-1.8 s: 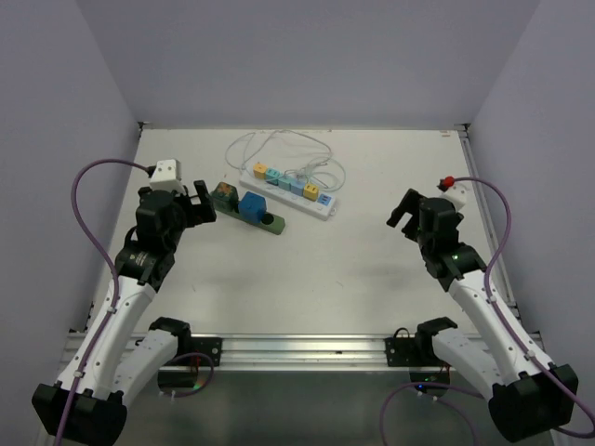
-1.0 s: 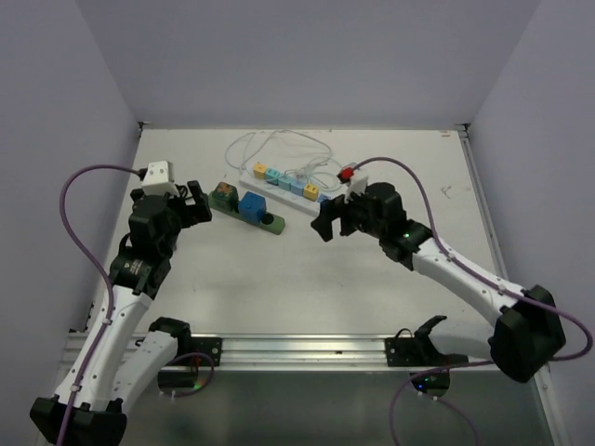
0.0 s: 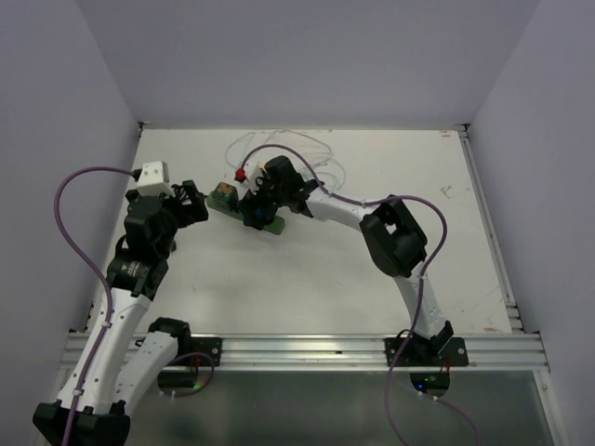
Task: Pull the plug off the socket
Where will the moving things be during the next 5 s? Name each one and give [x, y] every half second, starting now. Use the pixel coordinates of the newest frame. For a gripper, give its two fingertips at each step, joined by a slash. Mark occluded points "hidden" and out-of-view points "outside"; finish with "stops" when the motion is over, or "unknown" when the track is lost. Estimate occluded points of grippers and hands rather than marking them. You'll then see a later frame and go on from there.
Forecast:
green power strip: [246, 214] [265, 231] [283, 252] [295, 265] stops
blue cube plug: [253, 208] [270, 225] [289, 245] [300, 257] [300, 257] [302, 257] [303, 257] [306, 255] [304, 258] [305, 255] [302, 258]
dark green cube plug: [225, 195] [242, 211] [261, 230] [272, 242] stops
robot's left gripper: [166, 200]/[202, 194] [171, 200]/[206, 196] [218, 217]/[246, 218] [253, 228]/[281, 238] [266, 241]/[283, 248] stops
robot's right gripper: [245, 224]/[257, 201] [258, 228]/[268, 211] [292, 263]/[301, 245] [296, 266]/[305, 249] [296, 266]/[305, 250] [298, 259]/[307, 246] [299, 270]/[308, 251] [303, 260]/[313, 247] [296, 269]/[305, 251] [300, 258]/[311, 245] [295, 268]/[305, 250]

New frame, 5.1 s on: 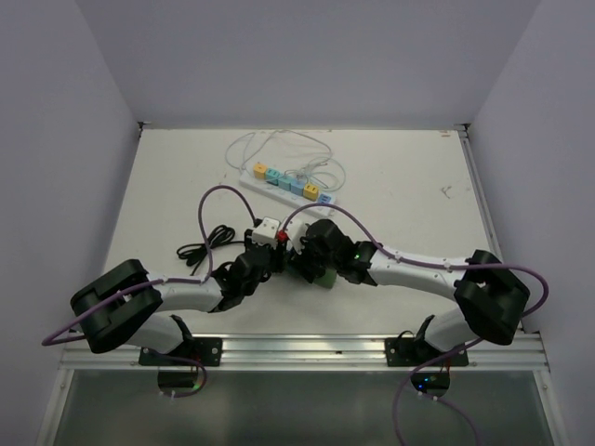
blue cube plug: [301, 259] [305, 253] [302, 258] [304, 255] [310, 240] [377, 202] [403, 177] [405, 171] [403, 174] [400, 173] [396, 172]
robot's right gripper: [295, 268]/[305, 249] [300, 258]/[312, 244] [296, 265]/[307, 247] [302, 261]/[313, 245] [302, 257]/[314, 240] [360, 201]/[380, 199] [401, 179]/[412, 190] [399, 161]/[411, 178] [408, 165]/[423, 183] [414, 174]/[427, 193] [412, 174]/[426, 192]

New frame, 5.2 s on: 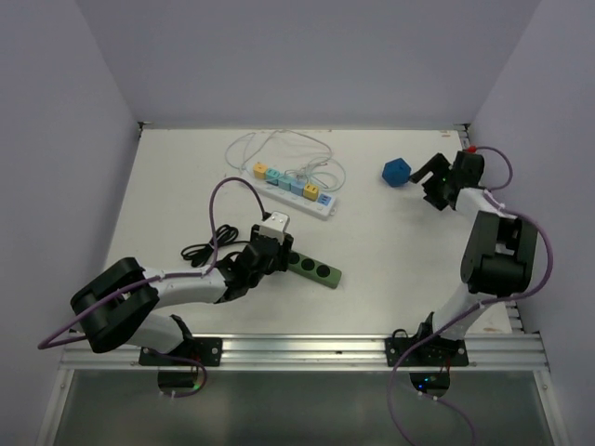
green power strip: [300, 263] [296, 265] [292, 260] [289, 260] [279, 262] [271, 264] [273, 265] [270, 264] [271, 263] [270, 264] [266, 262]
dark green cube plug: [279, 243] [274, 243] [270, 238] [266, 237] [256, 239] [248, 241] [251, 240] [247, 239] [248, 238] [247, 240] [239, 239]
robot's left gripper: [272, 243]/[290, 250] [266, 242]/[285, 249] [262, 238]/[281, 245] [260, 238]/[278, 245] [245, 238]/[264, 245] [240, 240]/[260, 246] [241, 238]/[261, 244] [238, 238]/[258, 243] [238, 236]/[258, 241] [235, 238]/[256, 242] [229, 237]/[249, 240]
robot's right gripper: [409, 179]/[425, 196] [345, 221]/[365, 219] [300, 282]/[315, 261] [296, 275]/[304, 262] [285, 274]/[292, 261] [278, 281]/[286, 267] [279, 277]/[287, 265] [275, 280]/[283, 267] [277, 275]/[286, 263] [273, 279]/[282, 265] [272, 272]/[280, 261]

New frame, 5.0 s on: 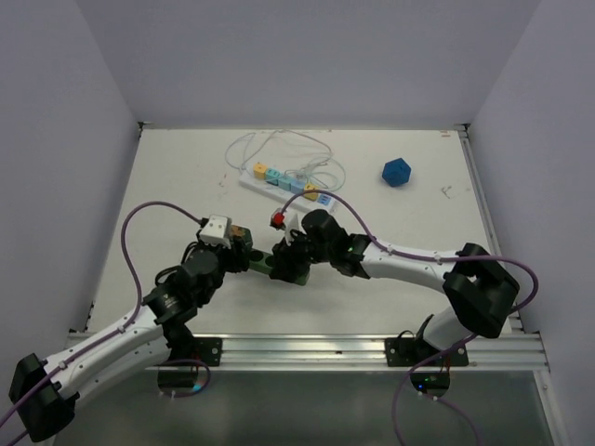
green power strip: [266, 262] [265, 264] [258, 264] [257, 264] [263, 260] [264, 260] [265, 257] [250, 250] [221, 231] stops
dark green cube plug: [239, 239] [241, 241] [232, 242] [231, 241] [235, 237] [235, 235] [229, 227] [223, 225] [212, 219] [248, 214] [298, 207]
robot's left gripper: [229, 237]/[250, 241] [232, 238]/[253, 242] [221, 241]/[242, 243] [225, 241]/[246, 244] [224, 236]/[245, 238] [227, 235]/[248, 237] [221, 231]/[242, 231] [213, 221]/[234, 220] [200, 224]/[222, 222] [211, 215]/[233, 215] [295, 209]/[313, 214]
robot's right gripper: [272, 273]/[280, 261] [272, 276]/[281, 263] [263, 274]/[272, 263] [267, 277]/[275, 263] [269, 273]/[275, 261] [271, 273]/[278, 258] [274, 271]/[282, 260] [251, 257]/[259, 246] [223, 246]/[240, 227] [252, 248]/[272, 226] [364, 226]/[398, 226]

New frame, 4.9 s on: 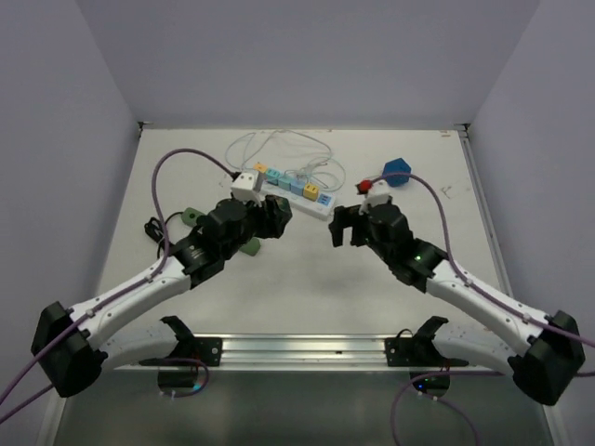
dark green cube plug: [278, 209] [373, 203] [405, 210] [402, 214] [392, 212] hidden hidden [390, 211] stops
white power strip with coloured plugs: [288, 193] [288, 193] [288, 193] [288, 193] [288, 193] [288, 193] [288, 193] [288, 193] [287, 212] [284, 248] [290, 252]
small yellow plug: [311, 191] hidden [311, 191] [311, 191] [311, 191] [311, 191] [311, 191] [310, 191] [307, 211] [305, 248] [311, 252]
robot's left gripper: [270, 210]/[289, 214] [373, 203]/[389, 209] [401, 209]/[416, 213] [390, 204]/[413, 210] [363, 163]/[389, 171] [286, 150]/[319, 159] [236, 179]/[272, 187] [231, 178]/[267, 186] [231, 179]/[268, 186] [246, 212]/[277, 219] [263, 220]/[290, 229]
robot's right gripper: [330, 225]/[362, 217] [399, 231]/[432, 240] [403, 235]/[436, 246] [403, 236]/[436, 247] [385, 237]/[417, 243] [339, 223]/[365, 215] [311, 200]/[324, 192] [308, 195]/[321, 185] [308, 202]/[313, 197] [306, 252]/[311, 246] [310, 255]/[315, 249]

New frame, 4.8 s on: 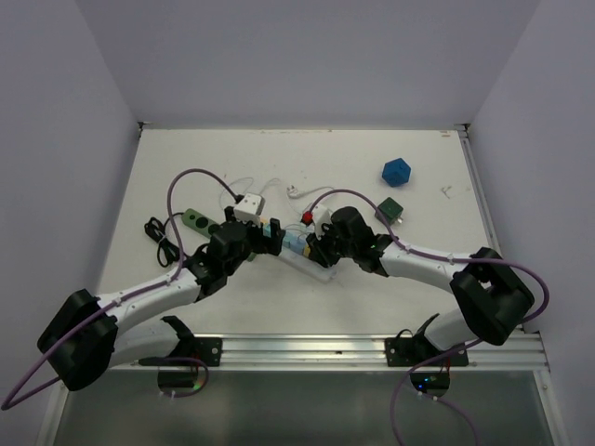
small yellow plug: [311, 252] [311, 252] [310, 252] [310, 253] [310, 253] [310, 255] [310, 257] [310, 258] [307, 261] [309, 245] [333, 237]
robot's left gripper: [255, 222]/[284, 230] [273, 223]/[292, 230] [285, 225]/[293, 228] [285, 227]/[293, 230] [288, 225]/[297, 227] [288, 226]/[299, 229] [287, 227]/[300, 231] [286, 230]/[295, 232] [289, 229]/[293, 230] [289, 226]/[292, 227] [286, 224]/[298, 227]
robot's right gripper: [310, 255]/[315, 249] [310, 256]/[315, 250] [310, 257]/[314, 251] [310, 258]/[315, 252] [309, 259]/[314, 253] [310, 260]/[315, 254] [311, 261]/[315, 255] [311, 263]/[316, 257] [308, 267]/[313, 260] [309, 252]/[314, 246] [320, 242]/[327, 237]

